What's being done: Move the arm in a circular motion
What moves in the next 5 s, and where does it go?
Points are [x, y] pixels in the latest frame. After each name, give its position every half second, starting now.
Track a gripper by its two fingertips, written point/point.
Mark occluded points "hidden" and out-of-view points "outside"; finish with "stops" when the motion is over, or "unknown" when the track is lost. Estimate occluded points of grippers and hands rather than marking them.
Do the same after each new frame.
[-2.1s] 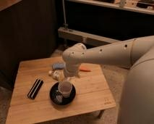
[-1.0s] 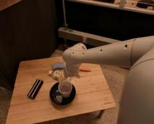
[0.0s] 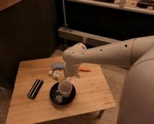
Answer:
robot's right gripper: [60, 81]/[76, 76] [58, 71]/[74, 66] [64, 57]/[78, 52] [78, 56]/[92, 52] [91, 64]/[106, 61] [91, 80]/[108, 77] [74, 88]/[92, 83] [57, 85]/[73, 77] [53, 74]/[67, 65] [61, 60]/[74, 53] [74, 58]/[87, 52]

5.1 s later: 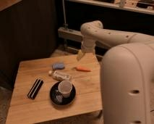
robot's right gripper: [78, 59]/[91, 54] [91, 66]/[105, 62] [96, 83]/[113, 79] [86, 91]/[101, 83] [64, 91]/[78, 80] [48, 88]/[60, 75] [42, 75]/[53, 63] [54, 64]/[64, 55] [70, 63]/[82, 57] [84, 68]/[97, 62] [95, 80]/[111, 74]

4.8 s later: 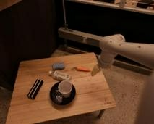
robot's right gripper: [92, 73]/[106, 68] [95, 86]/[110, 79] [79, 92]/[93, 81] [58, 93]/[69, 80] [43, 87]/[53, 73] [42, 74]/[52, 63] [56, 65]/[66, 57] [72, 66]/[83, 60] [85, 72]/[98, 66] [91, 84]/[106, 77] [79, 91]/[93, 81]

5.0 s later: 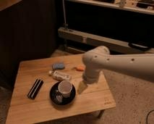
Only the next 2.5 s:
robot's right gripper: [79, 91]/[93, 81] [58, 92]/[70, 79] [43, 86]/[55, 73] [45, 70]/[55, 59] [56, 62]/[68, 53] [72, 65]/[85, 58]

